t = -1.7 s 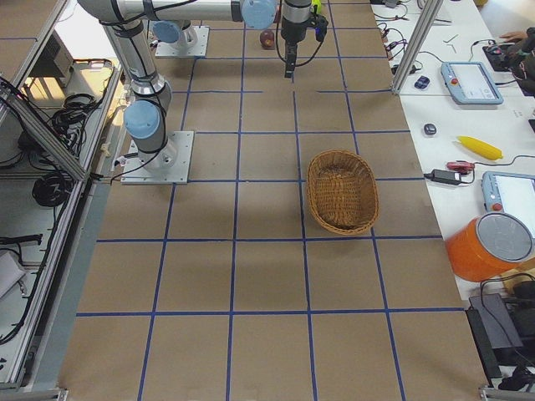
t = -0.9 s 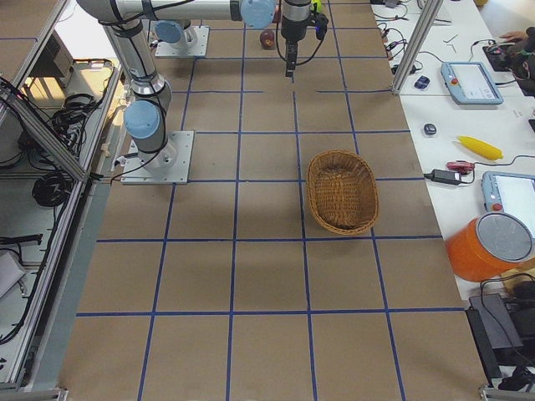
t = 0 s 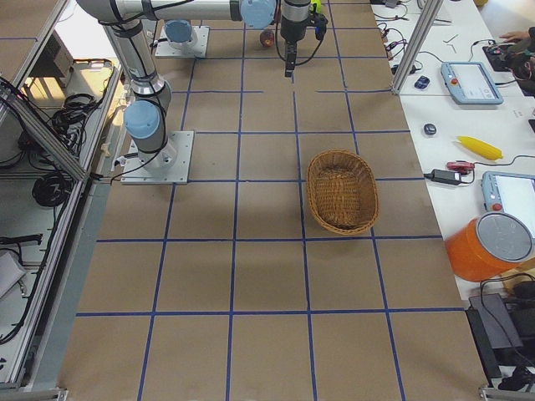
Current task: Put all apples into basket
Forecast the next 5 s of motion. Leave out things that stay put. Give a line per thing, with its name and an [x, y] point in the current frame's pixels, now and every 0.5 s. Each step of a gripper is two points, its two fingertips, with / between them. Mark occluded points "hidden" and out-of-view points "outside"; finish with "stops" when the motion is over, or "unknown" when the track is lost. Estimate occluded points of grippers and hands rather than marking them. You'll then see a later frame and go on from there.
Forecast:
dark red apple: [267, 38] [267, 38] [267, 38] [271, 38] [277, 38] [282, 54] [286, 76] [288, 82] stops
robot's left gripper: [273, 14]/[272, 24] [273, 24]/[272, 33] [268, 31]/[267, 40] [266, 32]/[265, 42] [273, 31]/[276, 39] [281, 56]/[288, 64] [283, 77]/[291, 85] [289, 68]/[299, 75] [290, 32]/[296, 41] [282, 2]/[282, 12] outside/[276, 8]
robot's right gripper: [288, 60]/[288, 76] [288, 60]/[288, 76] [287, 61]/[287, 78] [286, 62]/[286, 79] [287, 63]/[287, 80] [287, 63]/[288, 80] [290, 70]/[291, 87] [295, 76]/[296, 92] [301, 74]/[302, 90] [294, 62]/[299, 77] [287, 65]/[293, 78]

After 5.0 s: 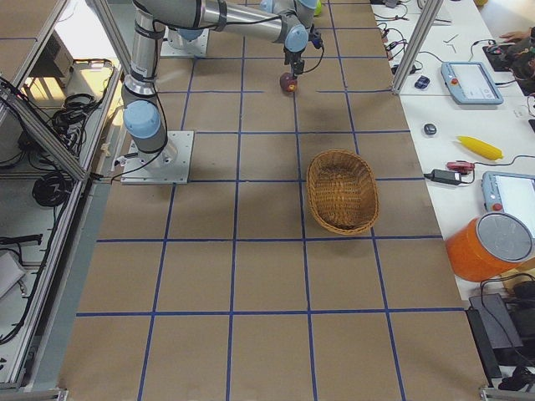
dark red apple: [288, 82] [288, 82] [287, 83] [287, 83] [295, 89] [310, 98] [325, 108] [334, 135] [342, 169] [350, 204] [352, 213]
red-yellow apple: hidden [279, 13] [279, 13] [282, 11] [287, 23] [290, 49] [294, 74] [295, 82] stops
robot's left gripper: outside/[276, 8] [274, 9]/[270, 17] [274, 12]/[272, 18] [279, 14]/[280, 21] [280, 30]/[285, 38] [282, 48]/[289, 55] [288, 75]/[296, 82] [288, 85]/[297, 93] [293, 58]/[303, 66] [292, 15]/[296, 26] outside
robot's right gripper: [287, 65]/[293, 79] [285, 71]/[292, 84] [284, 74]/[291, 86] [282, 76]/[289, 89] [285, 74]/[292, 86] [299, 71]/[304, 85] [320, 88]/[324, 103] [334, 130]/[343, 147] [343, 176]/[359, 193] [344, 200]/[360, 216] [340, 201]/[357, 217]

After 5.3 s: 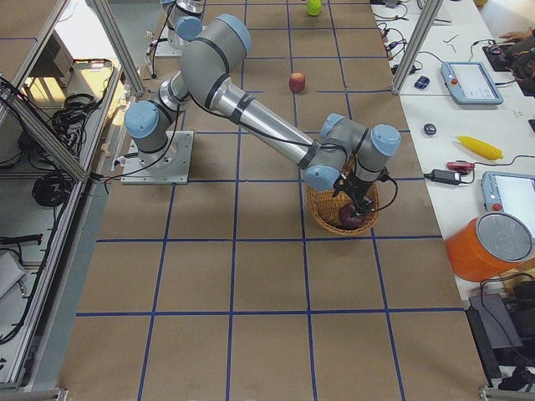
red-yellow apple: [297, 82] [297, 82] [297, 82] [297, 82] [297, 82] [297, 82] [299, 81] [309, 91] [331, 120] [344, 152] [341, 188]
green apple: [313, 7] [313, 7] [313, 7] hidden hidden hidden hidden hidden hidden [298, 73] [295, 86]
robot's left gripper: outside outside/[311, 6] [316, 1]/[315, 11] [315, 4]/[314, 12] outside/[304, 4] [293, 3]/[295, 10] [292, 18]/[295, 27] [294, 43]/[299, 52] [295, 61]/[300, 71] [297, 71]/[301, 81] [296, 69]/[301, 81]
robot's right gripper: [335, 198]/[353, 216] [337, 168]/[352, 187] [335, 102]/[344, 119] [322, 70]/[326, 85] [307, 67]/[308, 81] [297, 70]/[297, 84] [295, 77]/[294, 90] [306, 78]/[305, 90] [332, 109]/[333, 122] [345, 150]/[348, 166] [339, 183]/[342, 200]

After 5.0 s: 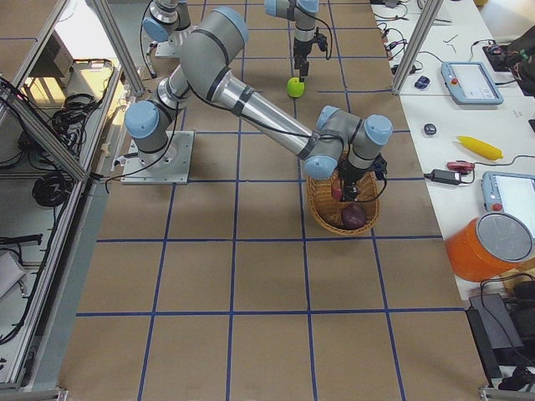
green apple: [295, 87] [295, 87] [295, 87] [295, 87] [295, 87] [295, 87] [295, 87] [294, 88] [301, 81] [313, 110] [326, 140]
robot's left gripper: [297, 69]/[301, 80] [297, 50]/[301, 61] [289, 19]/[292, 29] [283, 3]/[286, 13] outside/[287, 4] outside stops
robot's right gripper: [338, 184]/[342, 200] [332, 184]/[335, 203] [331, 144]/[337, 164] [319, 82]/[322, 99] [307, 72]/[307, 86] [300, 80]/[299, 94] [295, 82]/[293, 96] [291, 84]/[290, 98] [298, 80]/[297, 93] [323, 88]/[323, 102] [338, 144]/[341, 161]

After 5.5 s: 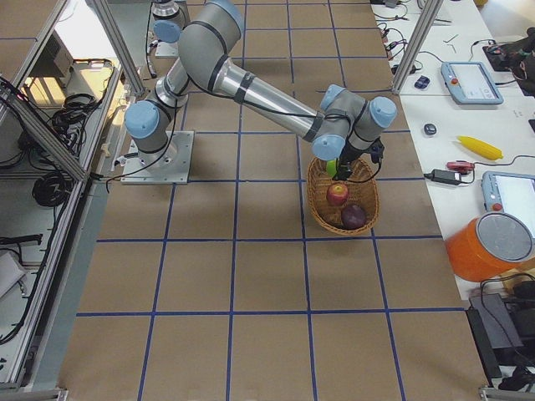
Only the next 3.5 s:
green apple: [337, 168] [341, 170] [346, 172] [349, 174] stops
robot's right gripper: [333, 161]/[335, 179] [332, 162]/[333, 180] [333, 154]/[335, 174] [324, 109]/[327, 129] [299, 70]/[300, 87] [275, 61]/[274, 77] [277, 63]/[277, 79] [279, 64]/[279, 80]

